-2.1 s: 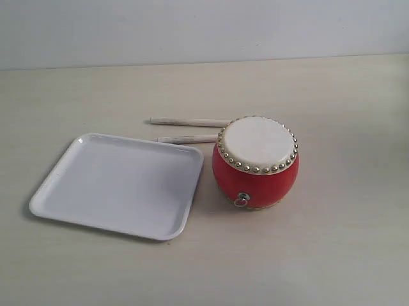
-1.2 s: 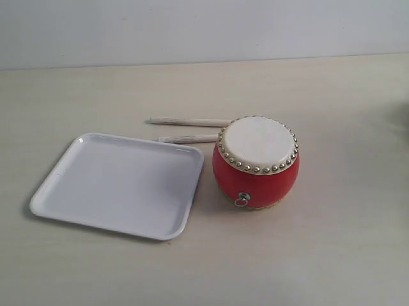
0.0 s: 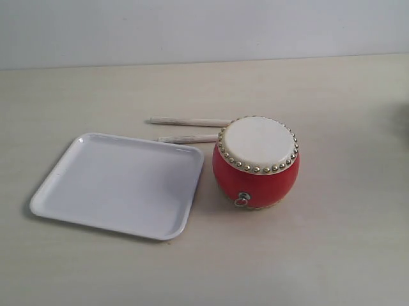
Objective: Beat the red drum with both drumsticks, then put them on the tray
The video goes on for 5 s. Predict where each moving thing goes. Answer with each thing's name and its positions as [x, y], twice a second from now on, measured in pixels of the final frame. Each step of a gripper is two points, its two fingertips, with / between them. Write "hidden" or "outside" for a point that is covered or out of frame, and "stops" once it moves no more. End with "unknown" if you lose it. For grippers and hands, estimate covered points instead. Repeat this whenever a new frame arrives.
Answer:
robot's left gripper: outside outside outside outside outside outside [23, 64]/[23, 64] [79, 92]/[79, 92] [158, 109]/[158, 109] [175, 116]/[175, 129] [186, 124]/[185, 139]

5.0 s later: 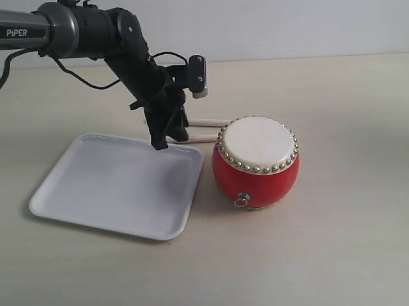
white wooden drumstick: [213, 138] [213, 138] [213, 138] [213, 138] [213, 138] [213, 138] [213, 134] [199, 88] [138, 63] [48, 82] [0, 64]
robot's left gripper: [186, 126]/[185, 141] [186, 132]/[186, 146] [188, 130]/[188, 145] [190, 132]/[191, 146] [191, 131]/[192, 145] [192, 132]/[192, 146] [193, 137]/[193, 144] [183, 95]/[184, 103] [103, 45]/[109, 50] [32, 99]/[42, 101] outside
robot's right gripper: outside outside outside outside outside outside outside outside outside [321, 66]/[321, 66] [222, 57]/[222, 57]

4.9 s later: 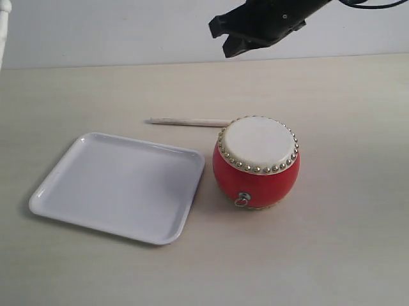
white wooden drumstick: [203, 122] [203, 122] [203, 122] [203, 122] [203, 122] [203, 122] [203, 122] [203, 122] [203, 124] [210, 107] [222, 77]
robot's right gripper: [227, 53]/[227, 53] [218, 75]/[218, 74] [220, 89]/[224, 84] [216, 99]/[221, 83] [199, 123]/[200, 102] [191, 127]/[192, 105] [198, 132]/[198, 111] [195, 131]/[197, 110] [197, 131]/[197, 121] [197, 129]/[197, 122] [201, 106]/[202, 99]

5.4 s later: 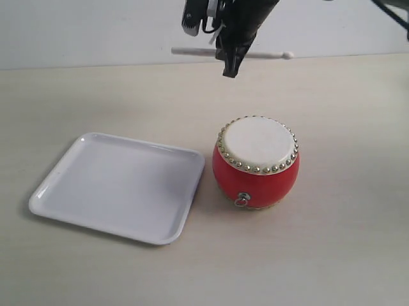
white wooden drumstick: hidden hidden [0, 69] [0, 64] [0, 60] [0, 42] [0, 38] [0, 38] [0, 38] hidden hidden
white wooden drumstick: [232, 54] [283, 30] [343, 120] [352, 184] [360, 226] [331, 216] [323, 221] stops
robot's left gripper: outside outside outside/[0, 130] outside outside outside outside outside outside outside outside
robot's right gripper: [221, 59]/[223, 51] [267, 36]/[268, 25] [354, 147]/[347, 136] [359, 186]/[349, 176] [369, 226]/[358, 216] [335, 217]/[325, 208] [329, 223]/[320, 213] [327, 229]/[318, 219] [330, 233]/[315, 217] [333, 228]/[317, 208] [306, 182]/[329, 179]

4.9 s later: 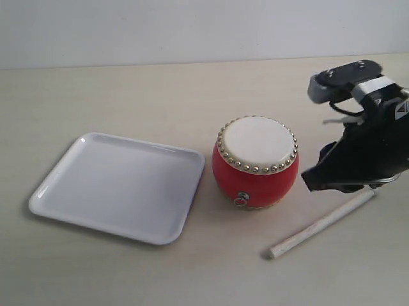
white wooden drumstick: [322, 223] [322, 223] [322, 223] [322, 223] [322, 223] [322, 223] [322, 223] [322, 223] [322, 223] [324, 227] [344, 201]
robot's left gripper: outside outside outside/[3, 127] outside/[7, 128] stops
robot's right gripper: [312, 185]/[330, 173] [312, 191]/[343, 216] [301, 209]/[332, 243] [290, 212]/[316, 241] [285, 215]/[310, 244] [297, 207]/[325, 235] [307, 222]/[334, 253] [298, 210]/[323, 241] [286, 220]/[307, 248] [295, 234]/[303, 246] [319, 230]/[330, 239]

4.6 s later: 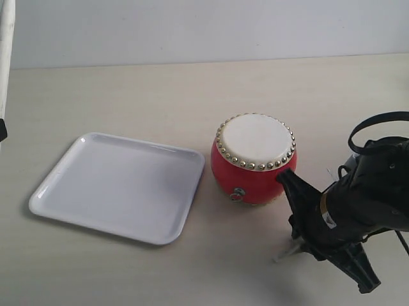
white wooden drumstick: [3, 76] [6, 82] [52, 98] [98, 114] [105, 132] [122, 145] [134, 149] [144, 150] [157, 152] [177, 144] [165, 130]
white wooden drumstick: [325, 228] [348, 194] [337, 156] [326, 117] [341, 118] [341, 145] [341, 147] [344, 142] [349, 135] [350, 138] [339, 149]
robot's left gripper: outside/[7, 128] outside/[11, 133] [55, 146]/[66, 149] [86, 146]/[97, 151] [82, 152]/[92, 158] [93, 160]/[103, 167] [106, 164]/[116, 171] [107, 161]/[116, 169] [130, 164]/[139, 172] [158, 192]/[165, 201] [120, 114]/[129, 122]
robot's right gripper: [296, 235]/[304, 246] [325, 220]/[338, 227] [350, 203]/[363, 198] [339, 153]/[351, 147] [364, 137]/[376, 130] [359, 176]/[370, 170] [360, 212]/[371, 205] [358, 240]/[369, 233] [367, 175]/[379, 169] [376, 170]/[388, 163] [367, 246]/[378, 239]

